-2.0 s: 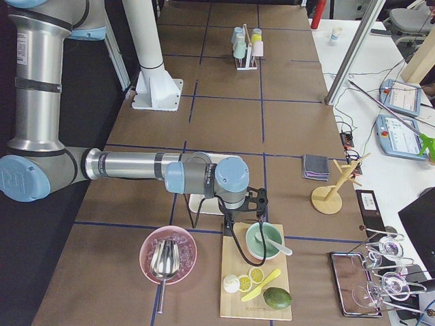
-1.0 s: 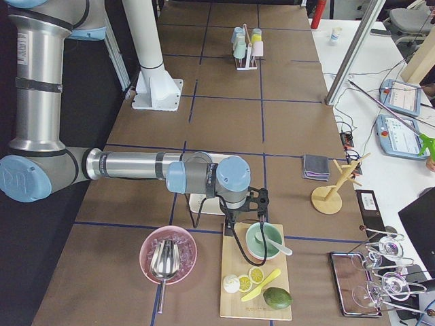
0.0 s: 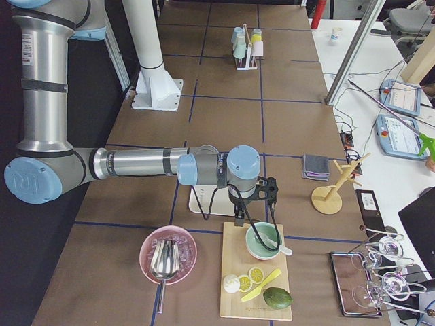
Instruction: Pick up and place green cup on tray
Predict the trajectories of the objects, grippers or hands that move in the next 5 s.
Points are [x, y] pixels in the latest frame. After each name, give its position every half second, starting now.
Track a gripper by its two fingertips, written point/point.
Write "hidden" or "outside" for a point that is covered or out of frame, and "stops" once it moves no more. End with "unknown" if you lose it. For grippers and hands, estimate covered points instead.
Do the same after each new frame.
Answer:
robot's right gripper: [240, 197]/[239, 221] [237, 192]/[235, 215] [228, 192]/[225, 213] [223, 197]/[220, 217] [219, 200]/[216, 219] [215, 202]/[212, 221] [214, 206]/[211, 222] [213, 210]/[211, 219] [213, 212]/[212, 216] [214, 211]/[214, 213] [217, 205]/[217, 206]

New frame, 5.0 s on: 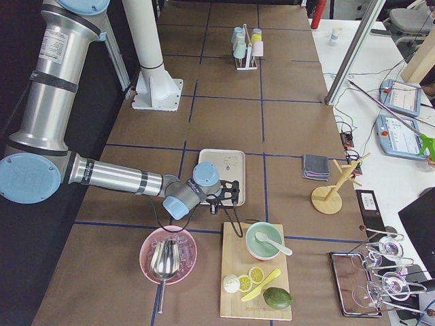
cream rectangular tray: [222, 177] [229, 162] [237, 148] [240, 128] [241, 106] [239, 94] [235, 95] [230, 96] stops
robot's right gripper: [217, 204]/[217, 206] [223, 196]/[223, 197] [230, 178]/[230, 180] [248, 146]/[248, 148] [245, 121]/[245, 122] [235, 108]/[235, 109] [230, 108]/[230, 109] [230, 106]/[230, 111] [232, 99]/[232, 113] [237, 99]/[236, 113] [242, 98]/[240, 112]

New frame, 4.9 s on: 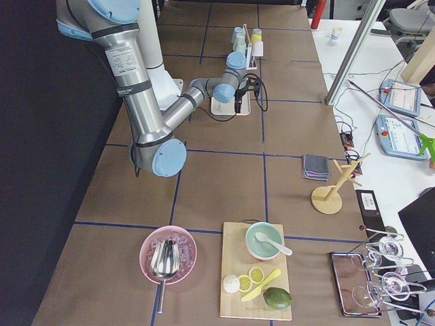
robot's left gripper: outside outside outside/[248, 3] outside/[240, 9] [249, 6]/[237, 14] [242, 18]/[232, 20] [238, 32]/[230, 30] [233, 44]/[227, 38] [234, 48]/[228, 42] [235, 51]/[230, 44] [239, 53]/[233, 46]
robot's right gripper: [240, 98]/[239, 112] [246, 103]/[245, 118] [248, 110]/[248, 125] [248, 112]/[248, 127] [248, 115]/[248, 129] [247, 117]/[247, 132] [247, 118]/[246, 133] [247, 119]/[246, 133] [250, 127]/[251, 142] [252, 145]/[255, 162] [252, 152]/[256, 168]

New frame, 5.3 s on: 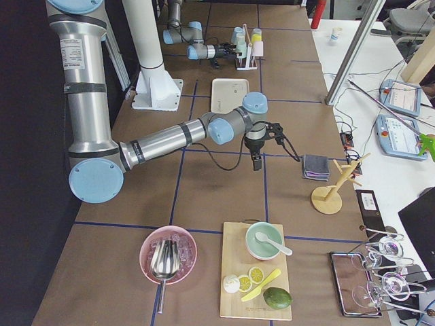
green cup: [241, 50] [241, 48] [241, 47] [242, 47] [243, 47] [244, 45] [244, 41] [244, 37] [243, 31] [242, 28] [240, 28]
robot's left gripper: [242, 53]/[236, 47] [244, 54]/[239, 47] [246, 53]/[240, 46] [247, 52]/[241, 46] [247, 51]/[243, 47] [249, 49]/[244, 44] [249, 43]/[245, 39] [248, 39]/[244, 35] [247, 34]/[243, 30] [247, 23]/[242, 22] [246, 18]/[241, 23]

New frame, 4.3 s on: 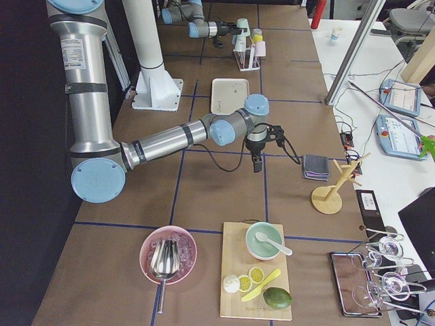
green cup: [243, 28] [241, 28] [239, 28] [237, 30] [237, 39] [236, 49] [234, 59] [234, 66] [236, 73] [237, 78] [237, 81]
robot's left gripper: [247, 29]/[243, 26] [246, 18]/[241, 21] [246, 16]/[240, 25] [244, 24]/[237, 35] [243, 36]/[236, 46] [241, 49]/[233, 57] [239, 57]/[231, 63] [239, 66]/[231, 71] [240, 75]/[232, 80] [242, 80]/[234, 85] [242, 82]/[234, 88]
robot's right gripper: [253, 154]/[256, 171] [254, 154]/[257, 170] [255, 151]/[259, 168] [256, 151]/[260, 168] [256, 151]/[260, 168] [256, 152]/[260, 169] [256, 153]/[260, 169] [257, 153]/[261, 170] [261, 157]/[263, 175] [263, 164]/[265, 183] [264, 168]/[266, 188]

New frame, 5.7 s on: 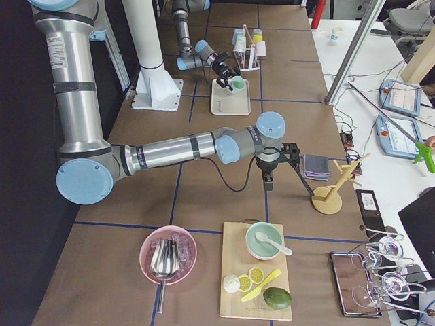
green cup: [237, 84] [241, 89] [243, 93] stops
robot's left gripper: [242, 83]/[234, 90] [243, 81]/[233, 90] [243, 79]/[232, 87] [248, 68]/[237, 76] [262, 55]/[252, 64] [280, 36]/[271, 44] [285, 17]/[277, 23] outside/[274, 4] [261, 2]/[258, 7] outside/[250, 3] outside
robot's right gripper: [264, 168]/[266, 188] [264, 169]/[266, 189] [264, 169]/[267, 189] [264, 170]/[266, 190] [264, 169]/[267, 188] [265, 168]/[268, 187] [265, 168]/[267, 188] [266, 170]/[268, 190] [265, 174]/[268, 195] [266, 178]/[269, 199] [267, 185]/[270, 207]

